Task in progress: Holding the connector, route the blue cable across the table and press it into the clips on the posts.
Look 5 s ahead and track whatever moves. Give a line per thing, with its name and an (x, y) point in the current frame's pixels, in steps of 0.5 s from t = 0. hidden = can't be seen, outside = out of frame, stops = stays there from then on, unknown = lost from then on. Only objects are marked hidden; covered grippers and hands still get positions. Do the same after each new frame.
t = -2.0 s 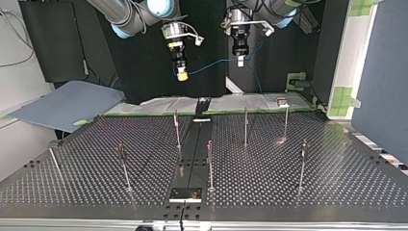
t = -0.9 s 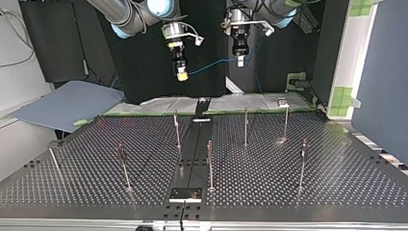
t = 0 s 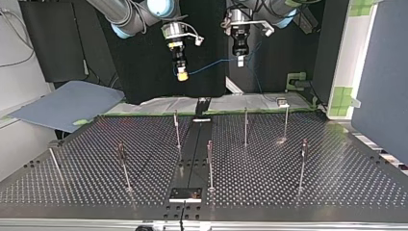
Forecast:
blue cable with connector: (237, 61) (237, 61) (237, 61) (237, 61) (237, 61) (237, 61) (236, 61) (236, 60) (238, 61) (240, 66) (245, 77)
robot's left gripper: (241, 66) (241, 66) (241, 66) (241, 66) (240, 66) (240, 66) (233, 65) (232, 64) (235, 66) (243, 72) (256, 85)
robot's right gripper: (184, 76) (184, 76) (184, 76) (184, 76) (184, 76) (183, 76) (190, 74) (193, 70) (195, 68) (199, 85) (201, 95)

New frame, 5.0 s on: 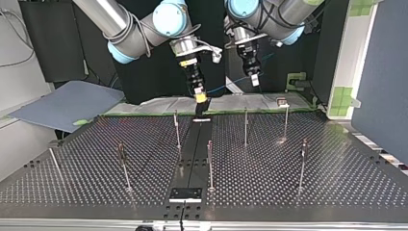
blue cable with connector: (245, 77) (251, 80) (261, 88) (267, 97) (272, 105) (279, 113) (285, 120) (289, 129) (293, 136) (295, 140) (294, 145)
robot's left gripper: (256, 85) (266, 88) (280, 95) (300, 111) (299, 117) (308, 124) (314, 129) (320, 135) (328, 144) (332, 152) (328, 161)
robot's right gripper: (201, 95) (204, 102) (213, 104) (222, 107) (225, 117) (232, 122) (239, 133) (245, 144) (252, 152) (256, 159) (252, 158)

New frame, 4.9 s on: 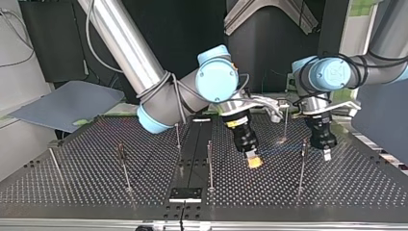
blue cable with connector: (294, 144) (292, 149) (291, 149) (288, 147) (285, 145) (280, 145) (275, 147) (272, 147) stops
robot's left gripper: (329, 159) (328, 164) (327, 159) (325, 150) (316, 137) (315, 133) (296, 133) (289, 147) (279, 158) (275, 162) (279, 161)
robot's right gripper: (253, 157) (249, 160) (247, 160) (244, 155) (238, 152) (232, 150) (221, 148) (216, 150) (213, 151) stops

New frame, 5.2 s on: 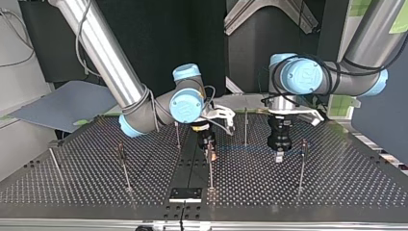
blue cable with connector: (270, 148) (270, 137) (274, 120) (273, 107) (271, 109) (270, 112) (269, 115) (270, 118) (269, 121) stops
robot's left gripper: (279, 161) (278, 149) (273, 134) (266, 114) (259, 104) (258, 114) (258, 116) (261, 126) (263, 132) (267, 131) (268, 128)
robot's right gripper: (212, 152) (214, 142) (215, 128) (214, 114) (213, 112) (211, 114) (209, 115) (208, 117) (201, 121) (199, 122) (198, 124)

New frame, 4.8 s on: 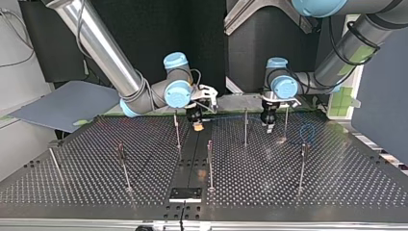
blue cable with connector: (268, 123) (265, 120) (263, 118) (261, 119) (258, 119) stops
robot's left gripper: (268, 129) (267, 123) (264, 114) (256, 105) (239, 111) (218, 113) (226, 123) (226, 127) (227, 130) (229, 132) (226, 128)
robot's right gripper: (199, 123) (194, 125) (191, 127) (190, 128) (185, 133) (183, 132) stops

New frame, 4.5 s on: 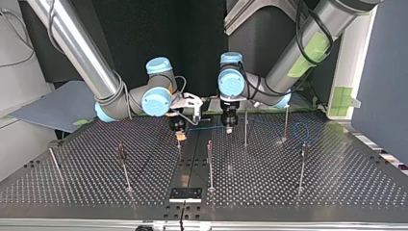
blue cable with connector: (256, 121) (256, 119) (255, 118) (254, 117) (251, 118) (245, 124) (240, 127) (238, 130) (239, 137) (239, 144) (236, 148)
robot's left gripper: (229, 132) (226, 128) (227, 127) (227, 127) (229, 128) (227, 133) (226, 137) (222, 141) (227, 148) (237, 160) (234, 163)
robot's right gripper: (182, 132) (182, 132) (181, 132) (181, 133) (175, 141) (168, 146) (162, 149) (159, 151) (163, 150) (162, 151) (154, 154)

